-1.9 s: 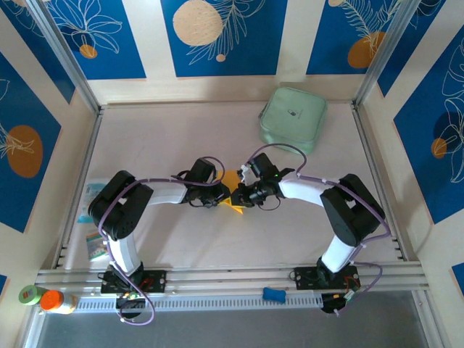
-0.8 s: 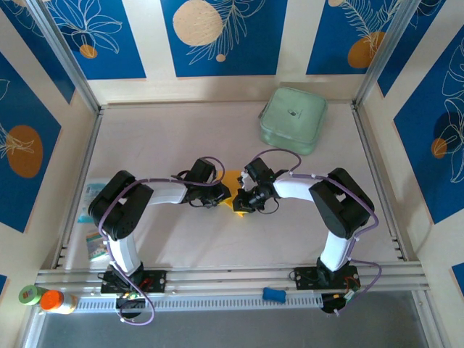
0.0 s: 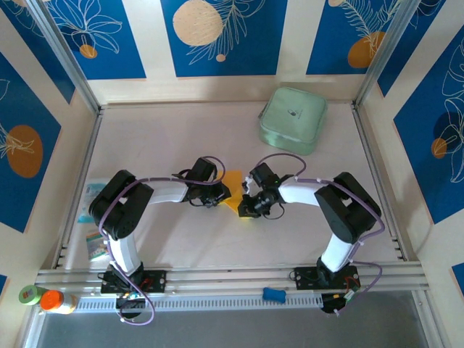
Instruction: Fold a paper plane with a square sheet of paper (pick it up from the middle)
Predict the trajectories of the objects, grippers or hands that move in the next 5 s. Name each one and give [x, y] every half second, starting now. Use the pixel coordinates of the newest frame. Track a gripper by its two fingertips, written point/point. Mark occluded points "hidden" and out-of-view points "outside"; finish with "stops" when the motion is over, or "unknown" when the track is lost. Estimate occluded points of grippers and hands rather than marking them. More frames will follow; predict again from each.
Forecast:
robot's left gripper: [227, 200]/[229, 198] [227, 200]/[229, 198] [227, 200]/[229, 198] [228, 197]/[231, 195] [232, 201]/[234, 201] [230, 204]/[232, 204] [226, 203]/[228, 202] [214, 193]/[216, 192] [224, 194]/[226, 193] [222, 199]/[224, 199] [223, 199]/[224, 199]
robot's right gripper: [240, 216]/[242, 216] [242, 213]/[244, 213] [238, 210]/[238, 210] [238, 212]/[238, 212] [238, 212]/[238, 212] [238, 212]/[238, 212] [238, 213]/[238, 213] [238, 212]/[238, 212] [238, 213]/[238, 213] [236, 212]/[236, 212] [231, 206]/[231, 206]

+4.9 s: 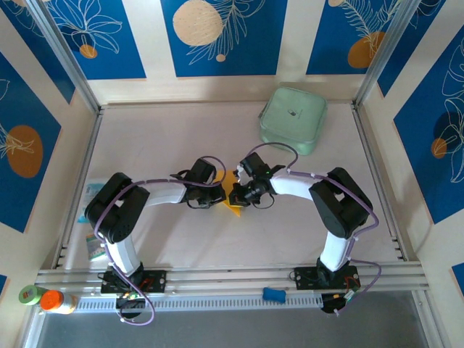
robot's left gripper: [223, 199]/[224, 199] [223, 199]/[224, 199] [224, 198]/[228, 196] [208, 187]/[217, 179] [211, 196]/[218, 190] [214, 195]/[220, 189] [215, 196]/[220, 191] [219, 195]/[223, 191] [220, 194]/[223, 191] [220, 190]/[220, 190] [218, 186]/[218, 186]
robot's right gripper: [231, 204]/[231, 204] [232, 209]/[232, 209] [249, 215]/[249, 215] [234, 195]/[239, 196] [233, 199]/[239, 200] [234, 199]/[239, 200] [234, 199]/[239, 200] [235, 199]/[239, 200] [235, 199]/[239, 200] [235, 194]/[243, 193] [233, 200]/[241, 194]

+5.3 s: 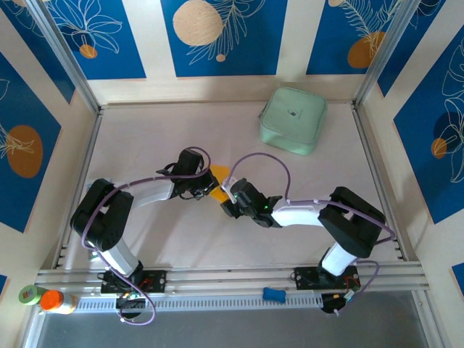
orange folded paper: [219, 184] [217, 185] [215, 187] [213, 188] stops
robot's left gripper: [218, 186]/[218, 186] [218, 186]/[219, 185] [200, 181]/[208, 173] [204, 194]/[207, 191] [208, 195]/[211, 192] [208, 197]/[210, 195] [208, 197]/[210, 195] [208, 197]/[210, 195] [205, 197]/[208, 195] [204, 194]/[207, 193] [209, 194]/[213, 192]
robot's right gripper: [226, 202]/[234, 195] [227, 202]/[231, 198] [229, 200]/[231, 199] [230, 200]/[231, 199] [229, 200]/[230, 200] [229, 201]/[229, 201] [228, 200]/[228, 200] [226, 203]/[226, 203] stops

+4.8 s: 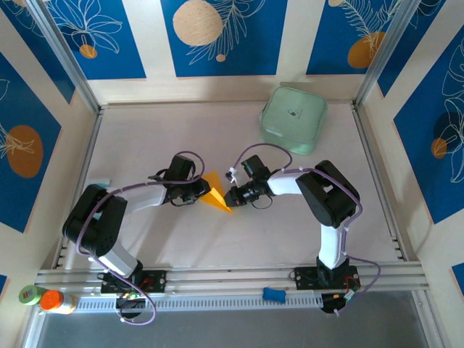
robot's left gripper: [206, 192]/[209, 190] [213, 194]/[216, 191] [214, 193]/[218, 190] [214, 192]/[218, 189] [211, 195]/[216, 191] [211, 195]/[218, 190] [210, 197]/[218, 191] [209, 197]/[217, 192] [209, 195]/[213, 193] stops
robot's right gripper: [225, 204]/[225, 204] [225, 204]/[225, 204] [223, 204]/[226, 204] [225, 204]/[225, 204] [226, 203]/[226, 203] [223, 203]/[226, 203] [224, 203]/[227, 203] [228, 202]/[229, 202] [223, 199]/[227, 198] [221, 200]/[230, 196] [222, 204]/[229, 200]

